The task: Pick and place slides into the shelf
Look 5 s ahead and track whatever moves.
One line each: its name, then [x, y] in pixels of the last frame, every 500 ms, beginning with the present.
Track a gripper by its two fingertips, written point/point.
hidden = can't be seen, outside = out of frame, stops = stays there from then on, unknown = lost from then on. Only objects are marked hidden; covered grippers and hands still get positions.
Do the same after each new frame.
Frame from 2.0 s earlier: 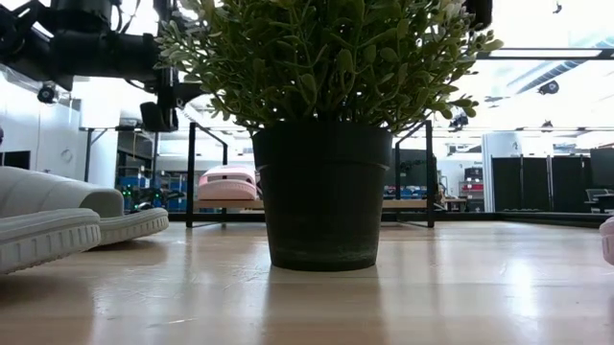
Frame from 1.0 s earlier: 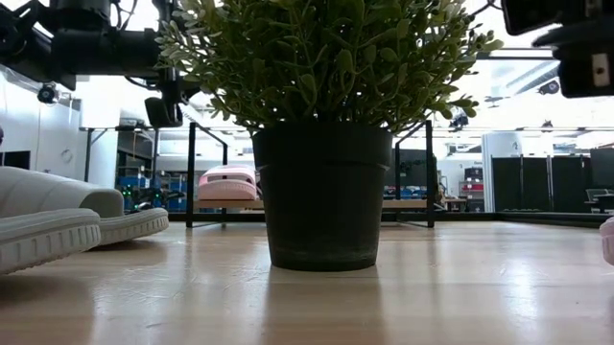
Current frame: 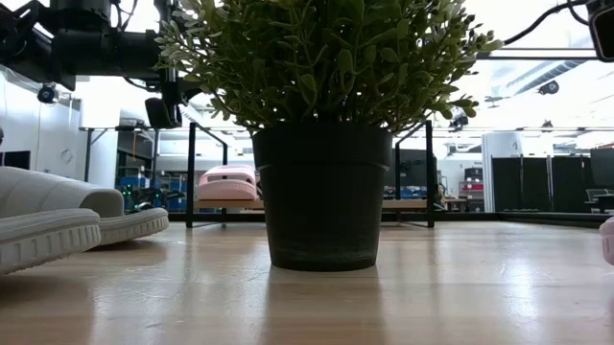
pink slide sandal: [610, 240] [610, 240] [611, 240] [612, 241] hidden hidden hidden [579, 119] [558, 99] [536, 67] [526, 45]
left gripper: [235, 80]/[235, 30] [235, 80]/[235, 30] [235, 80]/[235, 30] [235, 80]/[235, 30] [236, 81]/[236, 31] [237, 82]/[237, 32] [241, 85]/[241, 34] [246, 87]/[246, 36] [254, 90]/[254, 38] [276, 84]/[276, 31] [302, 69]/[302, 19]
right gripper: outside outside outside outside outside outside outside outside [578, 54]/[570, 44] [556, 36]/[549, 26] [524, 11]/[518, 2]

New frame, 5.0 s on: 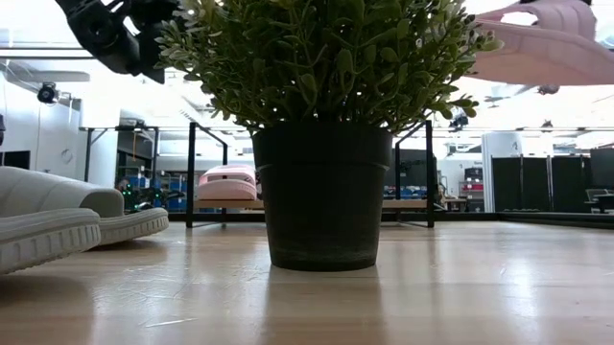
pink slide sandal: [526, 45] [460, 27] hidden hidden hidden hidden hidden hidden hidden hidden hidden
left gripper: [302, 69]/[302, 19] [312, 65]/[312, 15] [313, 64]/[313, 15] [314, 64]/[314, 15] [315, 63]/[315, 14] [314, 64]/[314, 15] [312, 66]/[312, 17] [310, 68]/[310, 22] [309, 70]/[309, 33] [308, 73]/[308, 52] [307, 82]/[307, 71]

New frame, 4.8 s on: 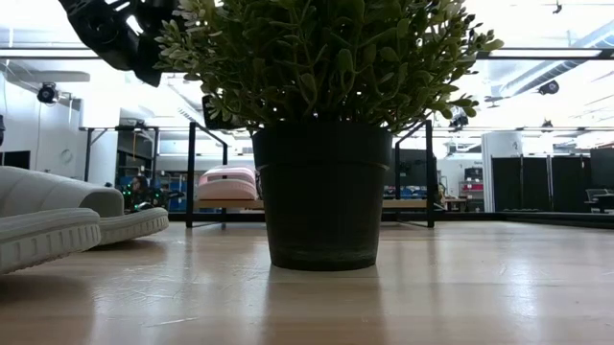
pink slide sandal: hidden hidden hidden hidden [291, 153] [289, 157] [287, 164] [285, 167] [284, 168] [282, 170] [280, 175]
left gripper: [307, 75]/[307, 63] [307, 93]/[307, 83] [305, 107]/[306, 98] [301, 123]/[303, 113] [303, 131]/[305, 122] [303, 141]/[305, 132] [300, 154]/[302, 145] [297, 159]/[299, 151] [297, 161]/[299, 152] [297, 166]/[299, 157] [293, 176]/[295, 168]

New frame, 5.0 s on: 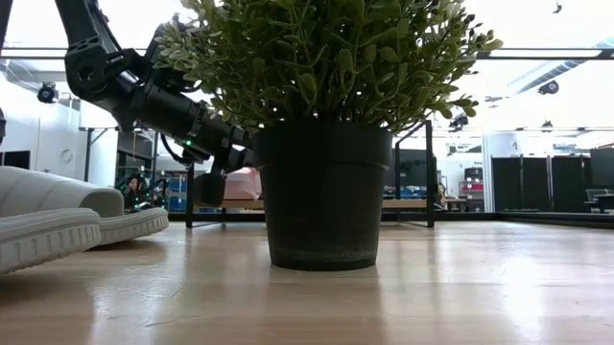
left gripper: [293, 176]/[295, 168] [296, 181]/[298, 172] [300, 186]/[302, 178] [298, 188]/[300, 179] [295, 187]/[297, 178] [291, 189]/[295, 175] [287, 190]/[293, 172] [284, 192]/[292, 167] [280, 196]/[292, 163] [274, 198]/[288, 163] [279, 188]/[290, 153]

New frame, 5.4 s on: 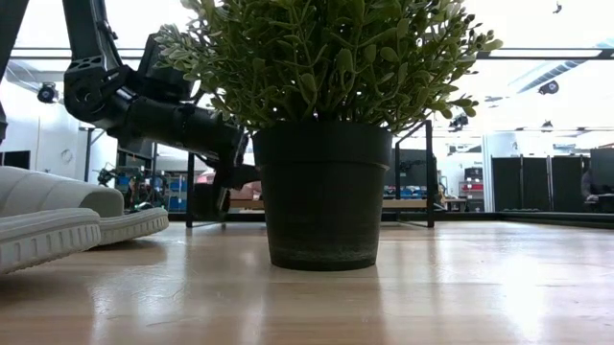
left gripper: [283, 177]/[290, 142] [273, 155]/[278, 115] [251, 99]/[251, 56] [238, 67]/[233, 24] [218, 55]/[211, 11] [194, 60]/[186, 13] [154, 83]/[158, 39] [107, 105]/[125, 63] [40, 142]/[65, 99] [21, 163]/[45, 118] [25, 172]/[49, 144]

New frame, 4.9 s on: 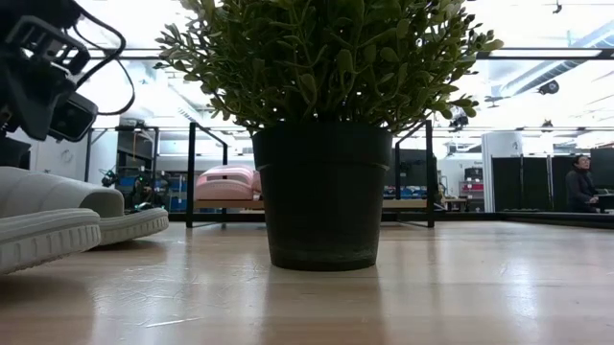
white slide sandal: [69, 208] [69, 208] [73, 209] [73, 205] [74, 195] [92, 151] [125, 102] [156, 84] [195, 58] [225, 32] hidden
left gripper: [21, 171]/[43, 141] [40, 179]/[73, 158] [63, 182]/[100, 165] [81, 180]/[102, 168] [95, 169]/[106, 160] [114, 121]/[124, 111] [142, 67]/[151, 56] [167, 47]/[173, 38] [203, 24]/[206, 15] [233, 6]/[235, 0] outside

